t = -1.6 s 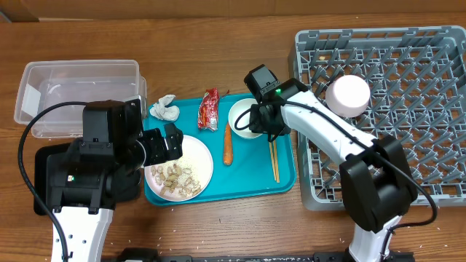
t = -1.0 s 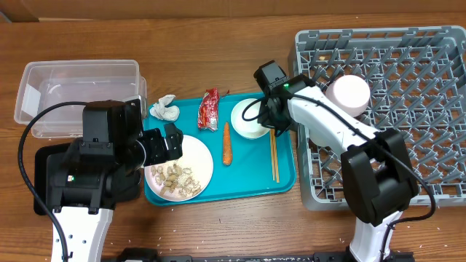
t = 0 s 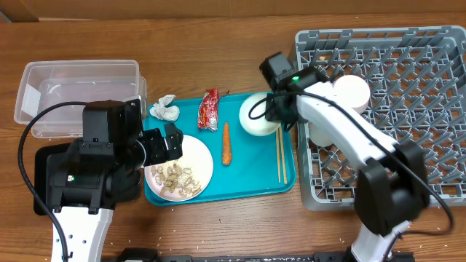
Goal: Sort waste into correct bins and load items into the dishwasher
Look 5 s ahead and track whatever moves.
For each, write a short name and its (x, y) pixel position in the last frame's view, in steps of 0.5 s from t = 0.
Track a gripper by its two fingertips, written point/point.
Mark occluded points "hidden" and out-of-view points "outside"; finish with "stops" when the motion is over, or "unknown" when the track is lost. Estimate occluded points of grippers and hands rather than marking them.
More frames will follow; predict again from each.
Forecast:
white bowl: (260, 114) (362, 90) (442, 74) (432, 77) (410, 79) (409, 84) (404, 85) (405, 84) (412, 82) (437, 79) (444, 76)
robot's right gripper: (285, 116)/(286, 116) (380, 64)/(380, 64) (451, 87)/(451, 87) (443, 87)/(444, 87) (394, 80)/(411, 78) (372, 85)/(392, 82) (400, 61)/(422, 75) (422, 91)/(432, 102) (433, 102)/(433, 102) outside (454, 80)/(454, 80)

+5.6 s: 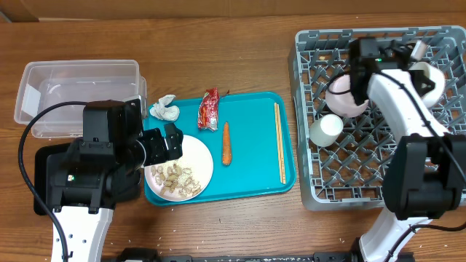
white bowl: (427, 84) (406, 87) (386, 92) (374, 92) stops
wooden chopstick: (278, 143) (278, 143) (278, 143) (278, 143) (278, 143) (278, 143) (271, 143) (263, 144) (299, 80) hidden hidden
robot's right gripper: (435, 88)/(435, 88) (420, 89)/(421, 89) (378, 91)/(396, 85) (332, 91)/(359, 84) (263, 142)/(280, 138) (275, 156)/(283, 155) (274, 161)/(281, 160) (270, 161)/(270, 161) (302, 108)/(302, 108) (307, 129)/(320, 128) (265, 141)/(278, 137)

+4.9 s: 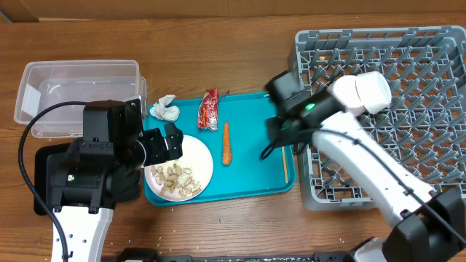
wooden chopstick: (282, 143) (279, 144) (273, 144) (272, 105) (306, 98) hidden hidden hidden hidden hidden hidden
robot's left gripper: (144, 143)/(181, 134) (144, 143)/(181, 134) (144, 143)/(181, 134) (144, 143)/(181, 134) (144, 143)/(181, 134) (144, 143)/(181, 134) (144, 143)/(181, 134) (155, 140)/(188, 128) (197, 147)/(231, 147) (220, 147)/(239, 148) (223, 150)/(231, 150)
robot's right gripper: (274, 136)/(287, 133) (275, 152)/(289, 150) (277, 155)/(277, 155) (279, 115)/(279, 115) (318, 103)/(321, 103) (304, 106)/(321, 104) (260, 132)/(278, 130) (309, 117)/(336, 121) (343, 128)/(390, 136) stops

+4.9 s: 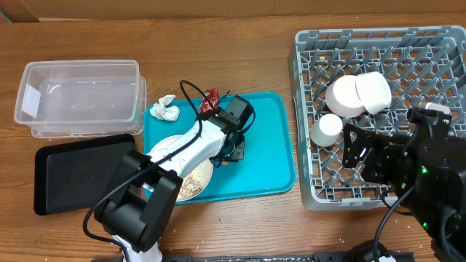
carrot: (226, 144) hidden hidden (182, 106) (183, 106) (168, 110) (128, 117) (100, 149) (106, 167) stops
crumpled white tissue: (165, 108) (165, 108) (160, 108) (158, 108) (158, 108) hidden hidden (156, 114) stops
robot's left gripper: (221, 153)/(231, 154) (210, 113)/(221, 111) (120, 100)/(123, 97) (158, 99)/(182, 95) (173, 115)/(190, 115) (179, 123)/(186, 123) (149, 112)/(157, 109) (102, 164)/(107, 158) (95, 162)/(114, 140) (190, 95)/(216, 93) (201, 114)/(208, 114)

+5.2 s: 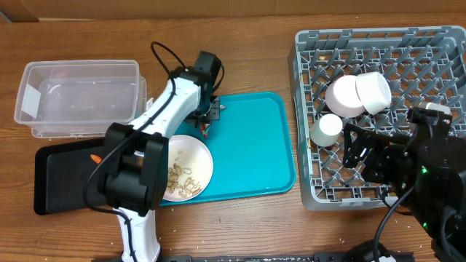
red wrapper: (205, 117) (150, 111) (100, 110) (99, 110) (98, 110) stops
crumpled white tissue: (156, 114) hidden (156, 114) hidden (154, 114) (131, 105) (113, 96) stops
pale pink plate: (178, 168) (178, 168) (178, 168) (178, 168) (178, 168) (178, 168) (178, 168) (178, 168) (178, 168) (177, 166) (174, 159)
robot's left gripper: (201, 117)/(201, 117) (94, 84)/(117, 72) (140, 87)/(167, 82) (150, 115)/(175, 114) (163, 120)/(164, 120) (142, 79)/(142, 79) (111, 103)/(148, 89) (187, 141)/(205, 142) (200, 155)/(214, 153) (207, 155)/(208, 155) (205, 154)/(206, 154)

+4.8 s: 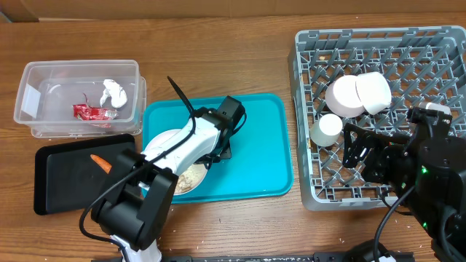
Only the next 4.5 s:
carrot: (108, 169) (108, 169) (108, 169) hidden (108, 169) (115, 161) (118, 157) stops
pale pink plate: (175, 162) (172, 155) (161, 154) (124, 150) (98, 154) (92, 153) (90, 151) (89, 148) (129, 124) (257, 70)
rice and peanut shell scraps: (177, 175) (175, 170) (164, 169) (126, 167) (98, 174) (94, 180) stops
robot's left gripper: (206, 156)/(206, 156) (205, 150)/(205, 150) (196, 148)/(196, 148) (153, 128)/(153, 128) (119, 129)/(119, 129) (103, 135)/(104, 135) (82, 142)/(82, 142) (84, 149)/(84, 149) (127, 128)/(127, 128) (262, 71)/(262, 71)

